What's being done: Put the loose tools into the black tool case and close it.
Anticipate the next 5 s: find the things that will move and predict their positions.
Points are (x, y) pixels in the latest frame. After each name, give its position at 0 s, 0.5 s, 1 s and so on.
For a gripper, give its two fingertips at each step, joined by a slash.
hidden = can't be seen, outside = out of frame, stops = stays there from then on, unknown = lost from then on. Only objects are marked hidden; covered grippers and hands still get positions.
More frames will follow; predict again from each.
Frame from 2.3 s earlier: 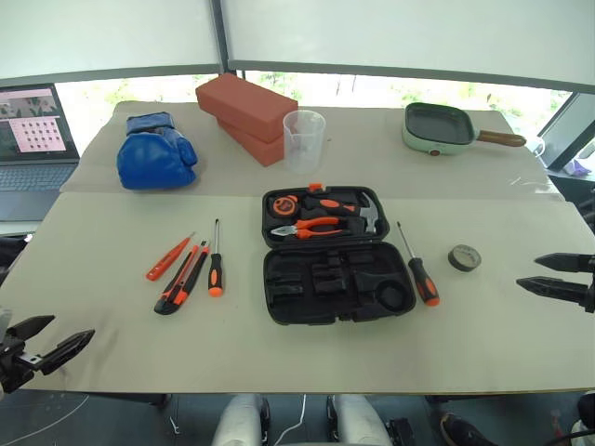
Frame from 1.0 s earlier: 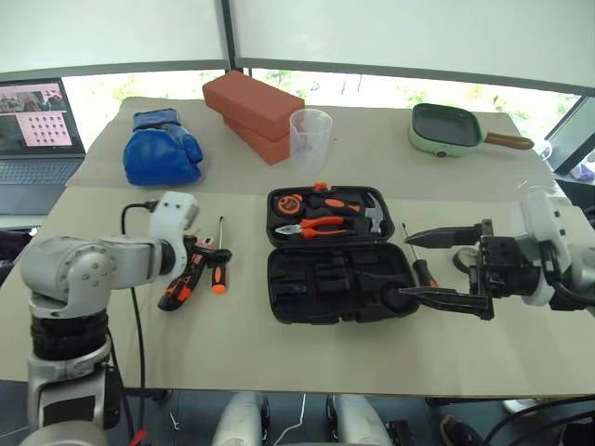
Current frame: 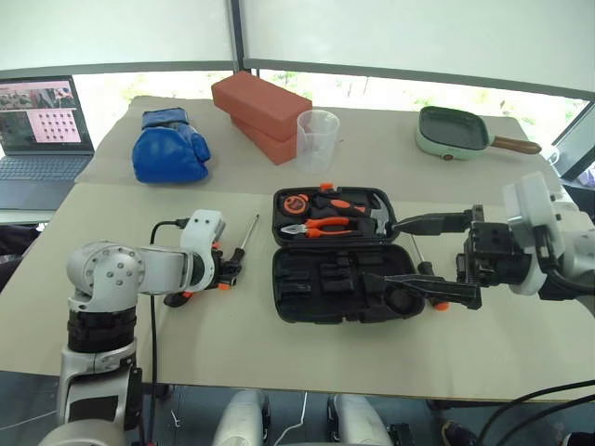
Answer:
black tool case: (344, 257) (344, 257) (344, 257) (341, 251) (339, 246) (339, 246) (339, 246) (337, 246) (336, 246) (334, 246) (330, 246)
black and orange screwdriver: (237, 257) (274, 254) (316, 255) (327, 250) (323, 245) (322, 245) (325, 248) (319, 248) (317, 248) stops
black and orange screwdriver: (429, 275) (429, 275) (429, 275) (430, 275) (430, 275) (430, 275) (432, 276) (429, 275) (426, 274) (428, 269) (427, 251)
left gripper: (229, 263)/(241, 268) (263, 257)/(268, 262) (300, 253)/(297, 261) (315, 251)/(309, 266) (317, 234)/(311, 245) (318, 236)/(312, 241) (322, 245)/(317, 250) (291, 217)/(293, 238) (294, 225)/(298, 266) (291, 225)/(298, 271) (277, 230)/(287, 274)
right gripper: (390, 227)/(382, 278) (406, 239)/(393, 286) (425, 253)/(406, 296) (431, 252)/(411, 293) (428, 247)/(408, 289) (423, 248)/(403, 289) (423, 249)/(402, 290) (488, 299)/(453, 319) (482, 300)/(444, 311) (459, 289)/(432, 294) (444, 266)/(426, 270)

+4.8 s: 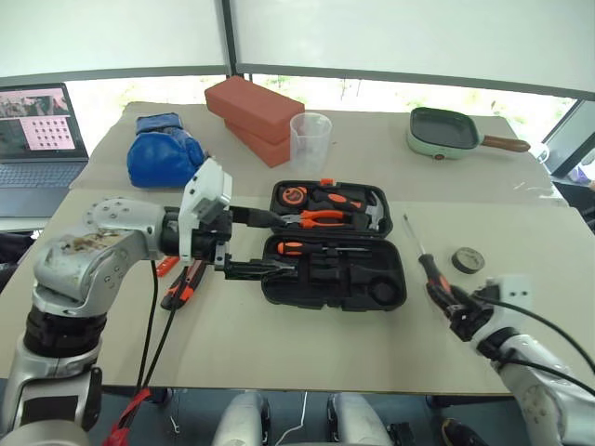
black and orange screwdriver: (430, 267) (405, 253) (368, 256) (351, 257) (351, 257) (349, 258) (347, 259) (346, 259) (351, 259) (356, 260) (356, 261)
left gripper: (287, 223)/(296, 269) (275, 235)/(283, 279) (270, 242)/(278, 288) (272, 241)/(278, 289) (272, 240)/(279, 287) (273, 236)/(280, 283) (274, 236)/(280, 282) (261, 238)/(270, 281) (175, 255)/(202, 283) (123, 261)/(154, 282) (152, 242)/(169, 256)
right gripper: (446, 282)/(428, 285) (421, 262)/(410, 269) (385, 254)/(384, 267) (366, 249)/(370, 265) (351, 246)/(349, 260) (340, 250)/(338, 258) (336, 253)/(334, 259) (337, 245)/(336, 253) (355, 221)/(355, 246) (346, 233)/(347, 282) (344, 238)/(340, 290)

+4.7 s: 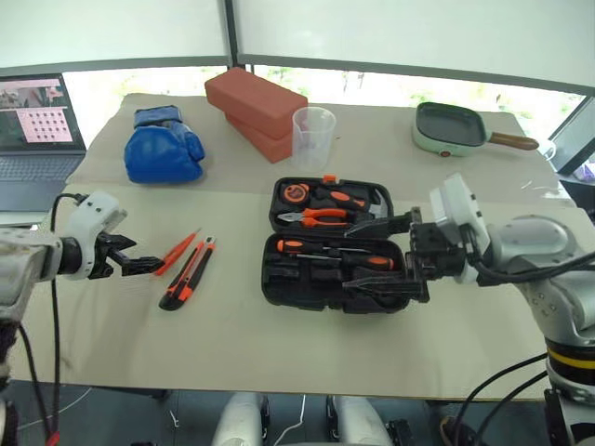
orange voltage tester pen: (176, 254) (175, 243) (174, 238) (286, 218) (301, 246) (311, 263) stops
left gripper: (138, 243)/(165, 263) (162, 241)/(172, 251) (172, 240)/(176, 245) (271, 216)/(268, 226) (291, 243)/(287, 252) (303, 260)/(299, 268) (301, 249)/(297, 259) (309, 243)/(305, 250) (316, 253)/(311, 258) (307, 258)/(303, 263) (300, 256)/(297, 260)
right gripper: (343, 234)/(342, 284) (345, 241)/(338, 294) (354, 259)/(345, 311) (381, 283)/(369, 331) (384, 274)/(367, 320) (385, 267)/(364, 311) (384, 265)/(363, 307) (384, 266)/(363, 308) (386, 265)/(364, 305) (386, 263)/(364, 302) (386, 262)/(363, 301)

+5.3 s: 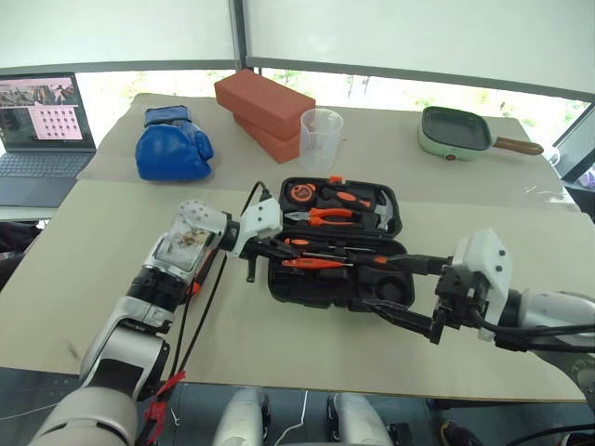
orange and black utility knife: (195, 270) (195, 271) (194, 271) (193, 271) hidden hidden (189, 274) (197, 270) (222, 264) (260, 255) (297, 245)
left gripper: (299, 253)/(296, 257) (306, 249)/(302, 253) (303, 252)/(299, 256) (299, 255)/(296, 259) (316, 256)/(311, 261) (312, 258)/(308, 263) (289, 230)/(287, 240) (147, 254)/(172, 274) (170, 248)/(193, 266) (225, 248)/(235, 262) (280, 247)/(278, 258)
right gripper: (386, 261)/(363, 300) (386, 259)/(362, 297) (385, 257)/(362, 295) (385, 255)/(362, 293) (384, 256)/(361, 295) (385, 256)/(361, 295) (380, 253)/(358, 292) (353, 248)/(346, 296) (351, 252)/(345, 305) (359, 261)/(349, 313) (367, 270)/(353, 320)

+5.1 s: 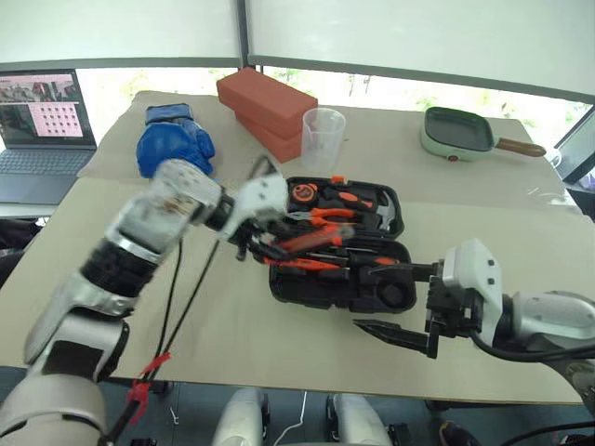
orange and black utility knife: (305, 243) (318, 286) stops
left gripper: (291, 247)/(286, 257) (301, 281)/(297, 292) (311, 274)/(304, 293) (310, 268)/(302, 290) (302, 274)/(298, 280) (297, 274)/(293, 280) (316, 282)/(311, 287) (325, 279)/(320, 283) (298, 241)/(297, 258) (262, 214)/(269, 252) (276, 223)/(283, 264)
right gripper: (368, 271)/(353, 321) (372, 274)/(354, 322) (374, 274)/(354, 320) (376, 271)/(356, 316) (379, 272)/(359, 316) (379, 272)/(359, 317) (382, 276)/(362, 319) (388, 282)/(365, 322) (444, 296)/(414, 328) (530, 308)/(492, 331) (498, 278)/(467, 301)

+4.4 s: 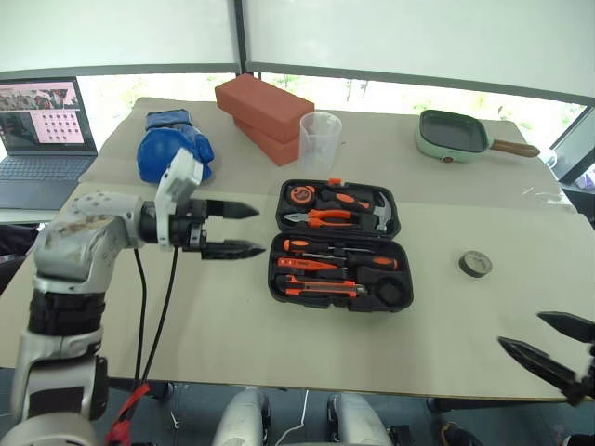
black tool case: (339, 246) (339, 246) (339, 246) (338, 246) (336, 245) (339, 246) (339, 246) (339, 246) (338, 262) (336, 284) (333, 289)
black and orange screwdriver: (320, 247) (320, 247) (320, 247) (319, 247) (316, 246) (320, 247) (320, 247) (320, 247) (317, 263) (313, 285) (311, 289)
black and orange screwdriver: (358, 259) (358, 259) (358, 259) (357, 259) (354, 259) (358, 259) (358, 259) (358, 259) (358, 275) (357, 297) (353, 302)
orange voltage tester pen: (310, 265) (310, 265) (309, 265) (306, 265) (305, 265) (310, 265) (310, 265) (310, 265) (306, 282) (302, 306) (299, 312)
orange and black utility knife: (321, 288) (321, 288) (320, 288) (318, 288) (317, 288) (321, 288) (321, 288) (321, 288) (320, 306) (318, 333) (314, 341)
roll of black tape: (475, 264) (475, 263) (474, 262) (461, 262) (413, 267) (394, 290) (393, 292) (393, 292) (397, 308) (400, 330) (394, 338)
left gripper: (259, 213)/(266, 249) (273, 221)/(280, 262) (283, 225)/(292, 270) (284, 216)/(292, 264) (287, 224)/(295, 271) (287, 229)/(293, 276) (263, 230)/(272, 263) (261, 244)/(264, 258) (264, 274)/(263, 281) (251, 298)/(251, 307) (221, 281)/(231, 296)
right gripper: (536, 314)/(497, 337) (504, 284)/(472, 307) (476, 259)/(452, 279) (452, 257)/(441, 265) (405, 267)/(399, 274) (387, 286)/(383, 302) (407, 254)/(395, 278) (414, 247)/(405, 259) (411, 272)/(411, 279) (417, 297)/(416, 306) (429, 298)/(417, 314)

